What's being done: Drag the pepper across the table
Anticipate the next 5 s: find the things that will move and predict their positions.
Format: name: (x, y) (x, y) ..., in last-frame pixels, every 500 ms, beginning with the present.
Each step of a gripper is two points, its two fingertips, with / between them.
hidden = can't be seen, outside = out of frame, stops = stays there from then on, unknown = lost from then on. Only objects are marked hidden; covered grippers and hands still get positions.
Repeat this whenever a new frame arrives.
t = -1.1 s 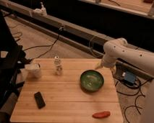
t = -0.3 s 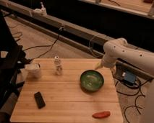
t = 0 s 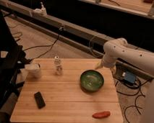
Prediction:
robot's right gripper: (113, 74)/(97, 70) (113, 74)/(97, 70) (113, 74)/(97, 70) (110, 76)/(94, 76) (109, 83)/(93, 86) (109, 91)/(98, 102) (109, 93)/(99, 106) (108, 95)/(99, 109) (105, 102)/(97, 117) (107, 109)/(98, 122) (105, 114)/(101, 120)

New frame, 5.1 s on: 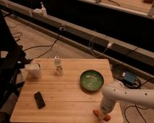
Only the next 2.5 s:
red pepper: (102, 116) (101, 111) (99, 106) (94, 101) (86, 97) (82, 94)
robot's right gripper: (105, 115)/(102, 119) (105, 114)/(105, 115) (102, 108)/(102, 109) (97, 100)/(96, 101) (88, 97)/(88, 98) (80, 92)/(79, 93)

